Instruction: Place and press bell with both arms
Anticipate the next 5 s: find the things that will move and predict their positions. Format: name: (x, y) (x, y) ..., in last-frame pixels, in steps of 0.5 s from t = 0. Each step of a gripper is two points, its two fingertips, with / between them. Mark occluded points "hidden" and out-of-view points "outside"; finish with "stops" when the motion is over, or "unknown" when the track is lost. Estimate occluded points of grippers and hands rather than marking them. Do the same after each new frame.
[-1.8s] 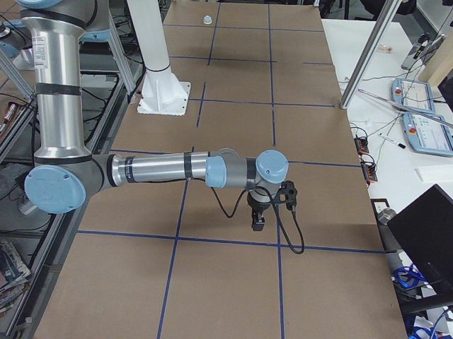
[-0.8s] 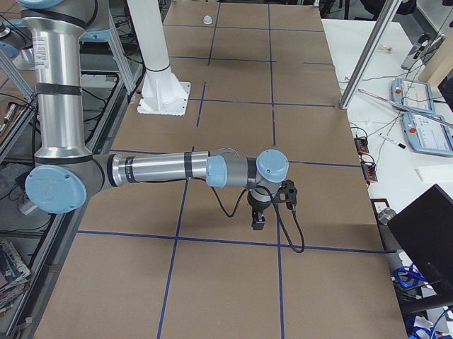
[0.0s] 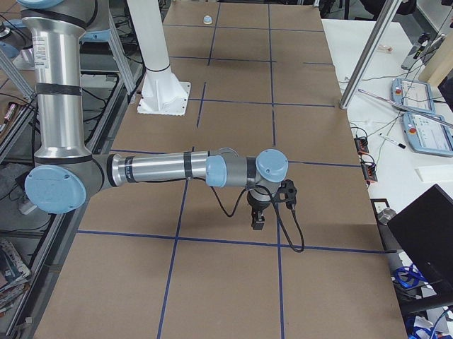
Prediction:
small blue and white bell: (207, 20) (207, 20) (207, 20) (207, 20) (207, 20) (207, 20) (207, 20) (207, 20) (207, 20) (211, 23) (218, 28)
robot's left gripper: outside outside outside/(235, 3) (231, 4)/(229, 10) (216, 4)/(214, 10) (211, 7)/(209, 13) (211, 14)/(210, 20) (210, 18)/(208, 24) (208, 19)/(206, 25) (207, 19)/(206, 25) (208, 24)/(208, 27)

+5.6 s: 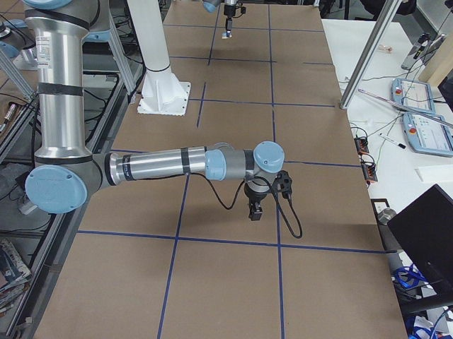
small blue and white bell: (226, 35) (242, 49) (248, 67) (254, 85) (257, 97) (254, 97) (255, 99) stops
robot's left gripper: (226, 38)/(227, 39) (241, 52)/(243, 53) (254, 71)/(257, 75) (260, 93)/(263, 98) (256, 96)/(259, 102) (253, 96)/(255, 103) (252, 96)/(255, 104) (254, 94)/(258, 103) (262, 75)/(266, 82) (260, 54)/(264, 60) (257, 40)/(258, 47)
robot's right gripper: (248, 194)/(251, 216) (249, 193)/(252, 215) (249, 192)/(252, 215) (248, 192)/(252, 214) (248, 192)/(252, 214) (248, 193)/(251, 215) (248, 193)/(251, 215) (248, 192)/(252, 214) (256, 175)/(261, 196) (271, 131)/(270, 148) (265, 101)/(263, 108)

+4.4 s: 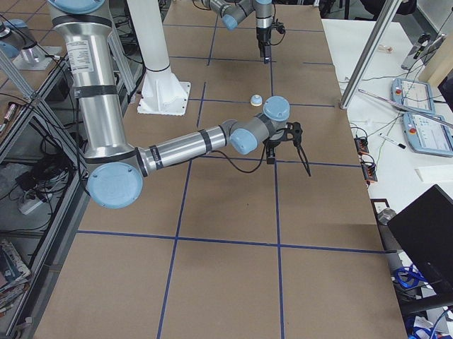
robot's left gripper: (261, 60)/(265, 66) (257, 43)/(259, 50) (256, 36)/(257, 43) (256, 35)/(256, 43) (256, 35)/(256, 43) (256, 35)/(256, 42) (255, 34)/(256, 42) (255, 34)/(256, 42) (254, 34)/(254, 41) (255, 24)/(253, 32) (252, 6)/(248, 11)
robot's right gripper: (268, 144)/(269, 162) (267, 106)/(264, 117) (260, 97)/(260, 97) (258, 96)/(258, 96) (257, 96)/(257, 96) (257, 98)/(257, 98) (257, 97)/(257, 97) (257, 97)/(257, 97) (260, 127)/(260, 127) (267, 162)/(267, 174) (266, 196)/(268, 220)

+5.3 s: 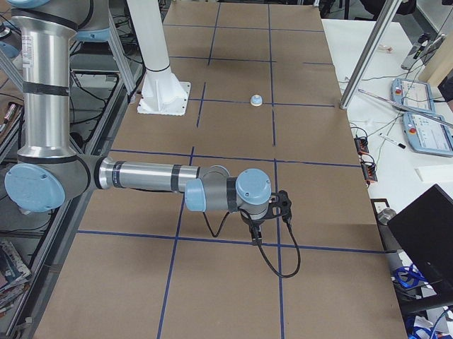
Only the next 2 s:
robot's left gripper: outside/(241, 4) outside outside outside/(241, 1) outside
robot's right gripper: (252, 213)/(256, 238) (253, 217)/(257, 242) (252, 213)/(257, 237) (250, 214)/(254, 238) (244, 217)/(246, 242)

